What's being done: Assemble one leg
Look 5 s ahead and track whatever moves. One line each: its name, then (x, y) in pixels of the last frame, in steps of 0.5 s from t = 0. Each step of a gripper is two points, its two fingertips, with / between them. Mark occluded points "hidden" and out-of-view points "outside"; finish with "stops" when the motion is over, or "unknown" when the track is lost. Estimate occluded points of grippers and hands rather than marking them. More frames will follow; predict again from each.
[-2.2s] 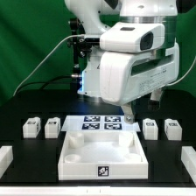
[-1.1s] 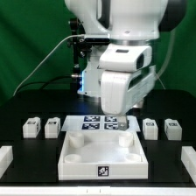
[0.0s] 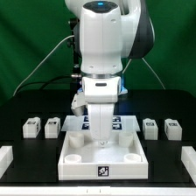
white square tabletop: (103, 155) (99, 157) (103, 158) (123, 162) (148, 168) stops
gripper: (102, 145)/(102, 136) (102, 141)/(102, 140) (102, 141)/(102, 140) (132, 148)/(132, 147) (144, 153)/(143, 152) (144, 156)/(142, 151) (145, 160)/(141, 147) (145, 161)/(141, 147) (145, 141)/(152, 129) (158, 126)/(180, 119) (165, 123)/(193, 119)

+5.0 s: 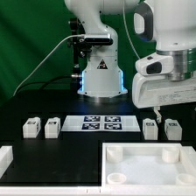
white table leg with tags: (173, 129) (173, 129) (173, 129) (173, 129) (173, 129) (175, 129) (174, 125) (169, 113) (168, 103) (174, 102) (167, 112)
gripper: (165, 123)/(193, 119) (164, 120)/(192, 117) (163, 122)/(190, 120) (164, 125)/(191, 124) (163, 128)/(189, 127) (170, 128)/(182, 128) (170, 128)/(182, 128) (161, 107)/(174, 105) (158, 101)/(171, 99) (167, 96)/(183, 93) (153, 101)/(171, 100)

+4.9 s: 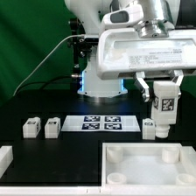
white table leg with tags: (165, 108) (175, 128) (186, 148) (188, 158) (187, 161) (186, 160) stops
gripper: (155, 98)/(172, 97) (174, 125)/(191, 123) (177, 142)/(194, 140) (176, 151)/(193, 149) (176, 154)/(192, 151) (167, 156)/outside (165, 156)/outside (168, 148)/outside (166, 154)/outside (175, 154)/outside (175, 152)/(194, 150)

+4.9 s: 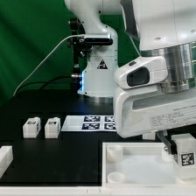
white table leg with tags: (186, 160) (186, 161) (187, 162) (187, 162) (187, 162) (189, 162) (188, 162) (188, 163) (188, 163) stops
gripper: (176, 153)/(194, 149) (178, 151)/(193, 156) (182, 150)/(194, 157) (178, 150)/outside (167, 157)/outside (178, 155)/outside (181, 151)/(194, 157) (187, 150)/(193, 161) (177, 151)/outside (166, 157)/outside (176, 158)/outside

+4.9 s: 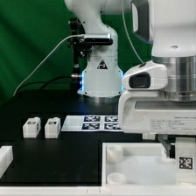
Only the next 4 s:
white square tabletop: (149, 168) (149, 167) (149, 166) (148, 168) (148, 168) (148, 168) (148, 168) (148, 168) (144, 166)
white table leg with tags: (187, 164) (187, 164) (187, 164) (187, 164) (187, 164) (187, 164) (187, 164) (188, 165) (180, 164)
gripper: (172, 158)/outside (179, 155)/(194, 161) (187, 155)/(186, 164) (184, 150)/(192, 170) (177, 149)/outside (169, 152)/outside (181, 152)/outside (187, 154)/(191, 162) (187, 154)/(182, 161)

